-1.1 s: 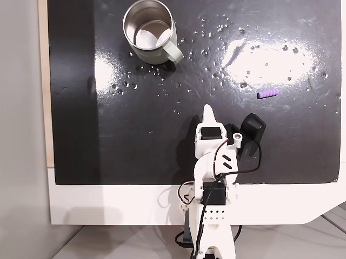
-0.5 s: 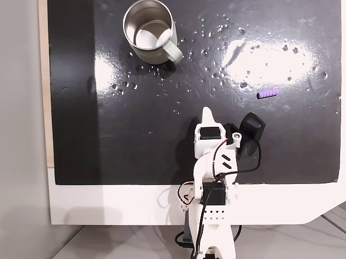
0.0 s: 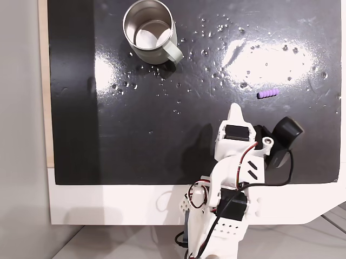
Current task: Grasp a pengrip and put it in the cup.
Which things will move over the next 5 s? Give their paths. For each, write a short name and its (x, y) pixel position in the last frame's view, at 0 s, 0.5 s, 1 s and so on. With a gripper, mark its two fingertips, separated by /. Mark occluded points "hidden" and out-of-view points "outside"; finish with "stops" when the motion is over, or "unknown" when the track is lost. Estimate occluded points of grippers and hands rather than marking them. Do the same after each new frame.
gripper: (237, 110)/(237, 110) (271, 109)/(275, 96) (263, 111)/(265, 92) (267, 106)/(270, 89) (265, 106)/(267, 89) (267, 104)/(267, 102) (268, 98)/(268, 98) (236, 70)/(236, 70) (185, 44)/(185, 44) (157, 37)/(157, 37) (148, 29)/(148, 29)

